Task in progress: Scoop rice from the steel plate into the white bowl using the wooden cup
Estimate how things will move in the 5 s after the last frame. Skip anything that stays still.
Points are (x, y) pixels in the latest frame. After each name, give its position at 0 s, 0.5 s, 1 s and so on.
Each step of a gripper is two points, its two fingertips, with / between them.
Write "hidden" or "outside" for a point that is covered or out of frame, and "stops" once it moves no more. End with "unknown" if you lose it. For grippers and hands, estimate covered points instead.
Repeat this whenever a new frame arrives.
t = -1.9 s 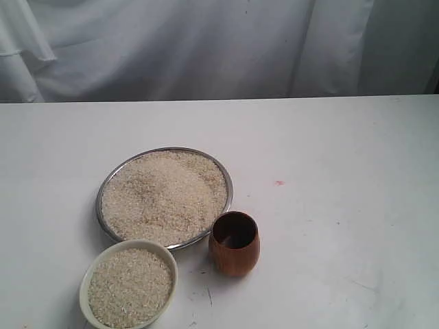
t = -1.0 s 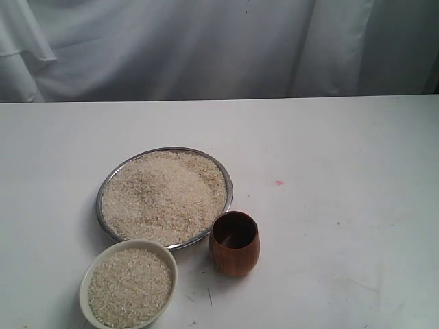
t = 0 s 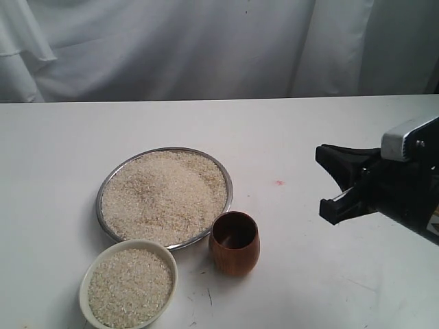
wooden cup: (234, 244) (234, 244) (234, 244) (234, 244) (234, 244) (234, 244) (234, 244) (234, 243) (236, 238) (242, 227) (264, 171)
robot's right gripper: (323, 150)/(323, 150) (325, 151)/(325, 151) (279, 222)/(321, 170) (260, 241)/(295, 189) (260, 263)/(287, 208) (253, 276)/(265, 219) (239, 274)/(242, 212) (229, 269)/(235, 214) (227, 263)/(232, 223) (229, 251)/(238, 216) (248, 190)/(269, 160)

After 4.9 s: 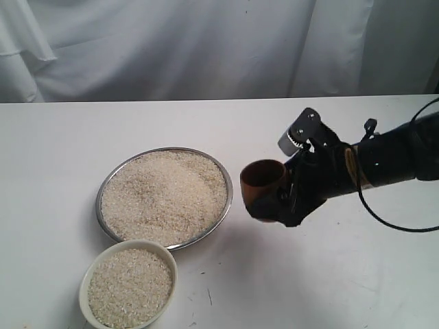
wooden cup: (265, 191) (259, 91) (259, 102) (258, 114) hidden (180, 141) (174, 149) (169, 158) (170, 165) (173, 171) hidden
robot's right gripper: (251, 210)/(270, 179) (252, 108)/(278, 71) (252, 97)/(280, 62) (255, 134)/(266, 94) (225, 132)/(217, 90) (198, 152)/(170, 121) (185, 160)/(153, 136) (182, 170)/(151, 145) (189, 179)/(157, 153) (194, 191)/(164, 162) (201, 209)/(171, 178)

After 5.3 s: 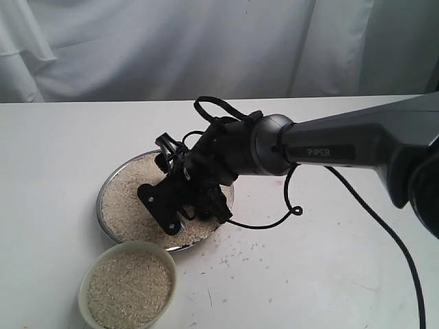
wooden cup: hidden hidden hidden hidden (169, 188) (164, 180) (152, 206) hidden hidden (142, 220) (125, 217)
robot's right gripper: (200, 212)/(173, 179) (196, 218)/(175, 181) (183, 224)/(169, 186) (176, 225)/(166, 187) (174, 222)/(168, 184) (170, 192)/(152, 151) (163, 225)/(133, 186) (151, 234)/(106, 202) (166, 232)/(118, 210) (170, 231)/(120, 210) (153, 224)/(97, 209)

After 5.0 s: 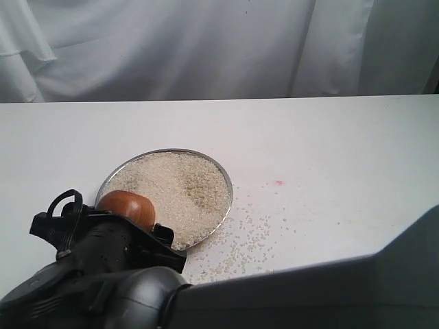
wooden cup: (126, 218) (124, 198) hidden hidden hidden (163, 143) hidden hidden hidden hidden (155, 179)
robot's right gripper: (153, 225)/(97, 210) (153, 203)/(95, 188) (188, 198)/(152, 164) (198, 153)/(178, 116) (188, 153)/(162, 124) (171, 154)/(139, 132) (175, 180)/(143, 158) (171, 205)/(141, 177) (174, 213)/(153, 178) (171, 214)/(153, 178) (167, 203)/(150, 168)

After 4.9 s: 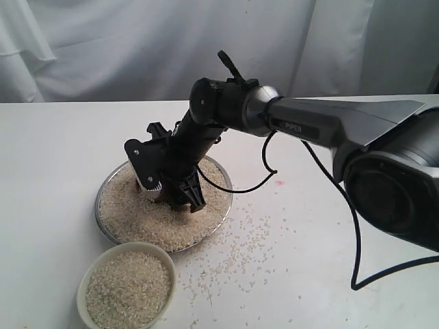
wooden cup: (155, 182) (158, 156) (151, 164) (139, 185) hidden hidden hidden (123, 223) (136, 207) (153, 182) (175, 70)
robot's right gripper: (168, 207)/(150, 172) (168, 181)/(150, 143) (169, 183)/(143, 147) (159, 222)/(124, 189) (162, 230)/(121, 201) (182, 245)/(140, 220) (171, 243)/(126, 220) (150, 243)/(100, 221) (174, 217)/(124, 199) (179, 235)/(146, 191) (138, 77)/(163, 34)

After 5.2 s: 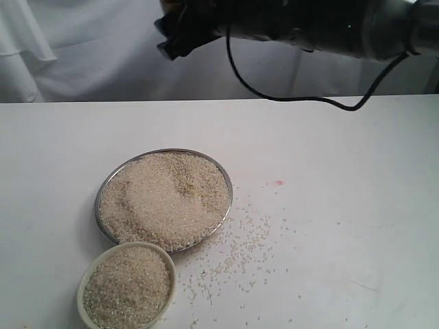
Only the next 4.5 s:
wooden cup: (184, 8) (269, 58) (266, 118) (266, 145) (263, 154) (253, 156) (240, 156) (234, 149) stops
steel plate of rice: (164, 200) (164, 200) (164, 200) (164, 200) (164, 200) (160, 201) (154, 202) stops
robot's right gripper: (170, 22)/outside (247, 57)/(289, 45) (243, 118)/(279, 107) (243, 148)/(276, 137) (239, 156)/(272, 144) (227, 166)/(256, 150) (218, 169)/(258, 150) (216, 170)/(254, 145) (216, 136)/(257, 108) (264, 79)/(277, 74)

